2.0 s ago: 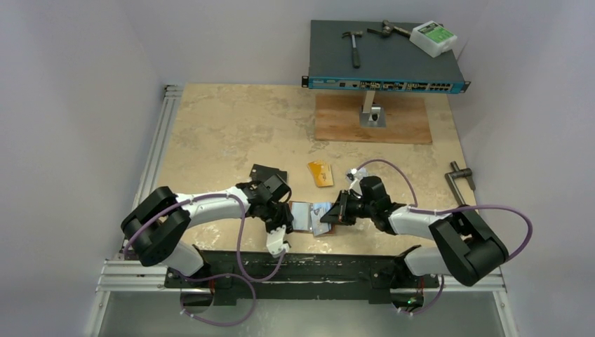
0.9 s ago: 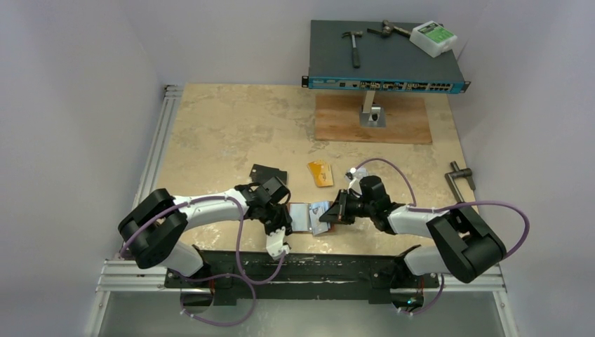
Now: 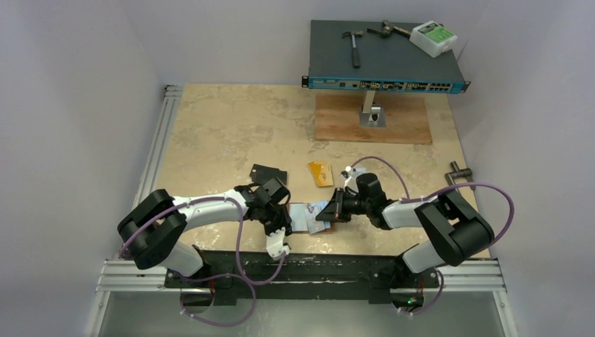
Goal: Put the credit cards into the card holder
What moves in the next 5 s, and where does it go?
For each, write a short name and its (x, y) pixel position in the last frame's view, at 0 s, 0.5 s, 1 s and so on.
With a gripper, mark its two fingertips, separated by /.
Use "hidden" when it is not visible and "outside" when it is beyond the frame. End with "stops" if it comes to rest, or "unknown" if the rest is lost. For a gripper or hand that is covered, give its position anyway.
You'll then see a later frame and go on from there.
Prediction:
silver credit card: (317, 217) (314, 216) (313, 216) (311, 216) (311, 217) (308, 218) (304, 219) (302, 219) (305, 221) stops
robot's right gripper: (316, 217)/(317, 217) (315, 214)/(315, 215) (314, 212)/(314, 212) (312, 214)/(313, 214) (314, 215)/(315, 216) (308, 215)/(315, 217) (302, 216)/(313, 217) (299, 218)/(314, 218) (304, 221)/(319, 221) (303, 224)/(318, 223) (300, 227)/(316, 224)

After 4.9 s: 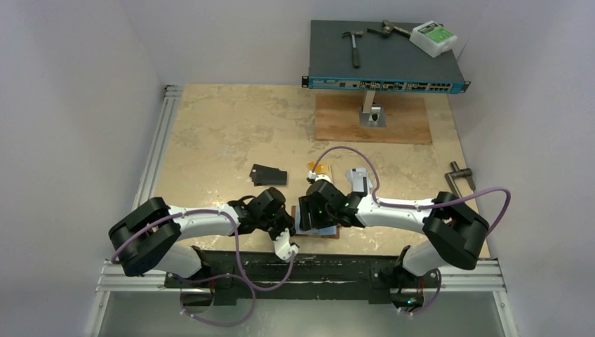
brown leather card holder: (316, 222) (316, 225) (315, 229) (315, 228) (313, 227) (312, 227) (309, 221) (299, 205) (294, 196) stops
silver credit card: (306, 222) (306, 222) hidden (306, 224) (304, 224) (303, 224) (299, 219) (287, 204) (282, 196) (278, 196) hidden
robot's left gripper: (294, 220)/(292, 222) (294, 220)/(292, 222) (292, 219)/(290, 221) (289, 211)/(288, 213) (288, 177)/(288, 180) (283, 186)/(283, 189) (282, 187)/(281, 191) (264, 165)/(265, 168) (251, 159)/(251, 162) (288, 194)/(282, 205) (294, 180)/(278, 206)
robot's right gripper: (300, 226)/(316, 223) (296, 231)/(311, 227) (300, 226)/(314, 224) (307, 221)/(321, 221) (332, 227)/(349, 227) (329, 239)/(344, 240) (324, 231)/(335, 235) (311, 208)/(313, 208) (311, 198)/(313, 197) (301, 190)/(303, 189) (298, 190)/(299, 188)

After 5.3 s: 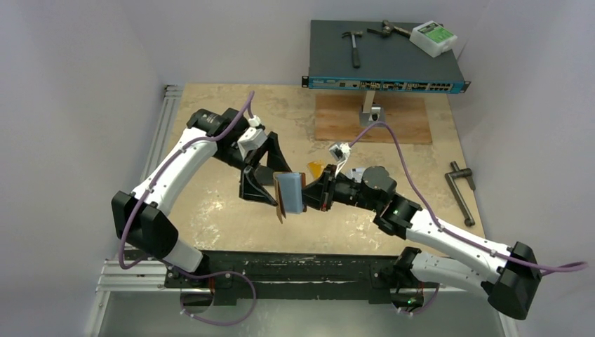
brown leather card holder: (290, 195) (289, 198) (290, 201) (291, 205) (290, 208) (292, 213) (296, 217) stops
robot's left gripper: (294, 175)/(278, 202) (290, 191)/(285, 212) (292, 186)/(288, 207) (291, 192)/(288, 201) (290, 197)/(285, 208) (290, 199)/(284, 212) (288, 205)/(287, 208) (297, 209)/(296, 212) (297, 190)/(297, 209) (285, 190)/(290, 209) (281, 204)/(285, 225)
robot's right gripper: (292, 195)/(293, 194) (290, 197)/(291, 196) (292, 204)/(292, 203) (291, 208)/(292, 206) (292, 208)/(292, 207) (293, 213)/(293, 212) (294, 219)/(296, 214) (304, 223)/(310, 220) (311, 228)/(321, 225) (312, 217)/(322, 212) (304, 221)/(312, 214)

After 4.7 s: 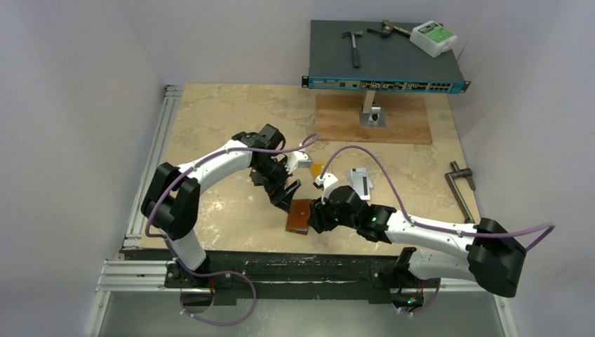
brown leather card holder: (299, 216) (298, 217) (297, 217) (298, 216) (299, 215) (301, 213) (301, 215) (302, 216) (312, 215) stops
robot's left gripper: (284, 194)/(290, 211) (279, 198)/(281, 222) (266, 172)/(263, 202) (283, 211)/(275, 240) (297, 203)/(291, 230) (290, 199)/(286, 222) (289, 205)/(285, 221) (283, 212)/(279, 225) (293, 202)/(291, 215) (301, 219)/(295, 231) (307, 219)/(302, 230)
robot's right gripper: (308, 220)/(318, 214) (302, 222)/(309, 216) (299, 224)/(306, 220) (311, 215)/(318, 213) (311, 220)/(321, 217) (302, 223)/(311, 217) (298, 225)/(303, 220) (299, 225)/(304, 222) (314, 224)/(319, 222) (320, 223)/(324, 221) (321, 213)/(325, 212)

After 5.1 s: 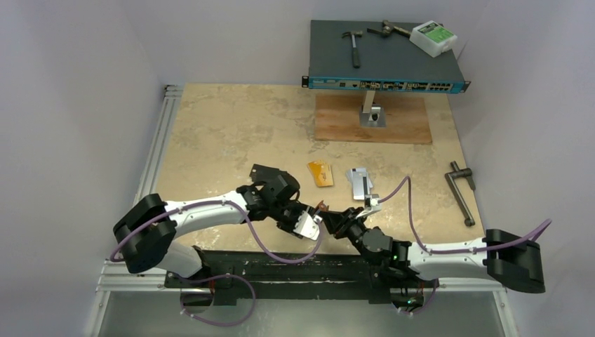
brown leather card holder: (316, 214) (318, 216) (317, 217) (315, 220) (315, 220) (315, 219) (313, 219) (309, 218) (300, 214) stops
robot's left gripper: (308, 219)/(303, 230) (314, 222)/(308, 232) (300, 204)/(297, 214) (296, 198)/(294, 208) (285, 194)/(286, 212) (281, 178)/(289, 198) (268, 168)/(279, 188) (249, 157)/(265, 176) (267, 172)/(278, 189) (296, 177)/(299, 192) (297, 185)/(298, 199)
robot's right gripper: (321, 212)/(325, 211) (320, 220)/(330, 218) (323, 218)/(338, 218) (321, 212)/(335, 214) (306, 198)/(316, 198) (318, 199)/(331, 201) (317, 216)/(330, 219) (314, 215)/(324, 217) (299, 203)/(308, 203) (299, 207)/(307, 207) (305, 213)/(313, 213)

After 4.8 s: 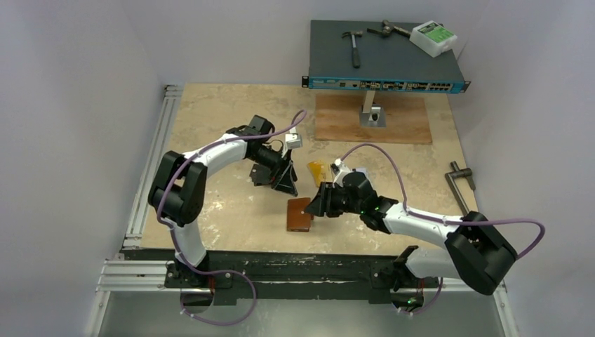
robot's left gripper: (297, 180)/(298, 194) (298, 186)/(298, 200) (298, 190)/(298, 201) (298, 193)/(298, 201) (300, 199)/(300, 202) (298, 203)/(298, 204) (296, 209)/(295, 209) (296, 208)/(296, 208) stops
robot's right gripper: (305, 209)/(312, 209) (303, 212)/(309, 212) (300, 217)/(303, 217) (301, 215)/(302, 214) (300, 216)/(302, 216) (302, 214)/(307, 212) (311, 207)/(321, 205) (300, 225)/(315, 218) (300, 222)/(312, 216) (306, 212)/(310, 211) (314, 214)/(315, 214)

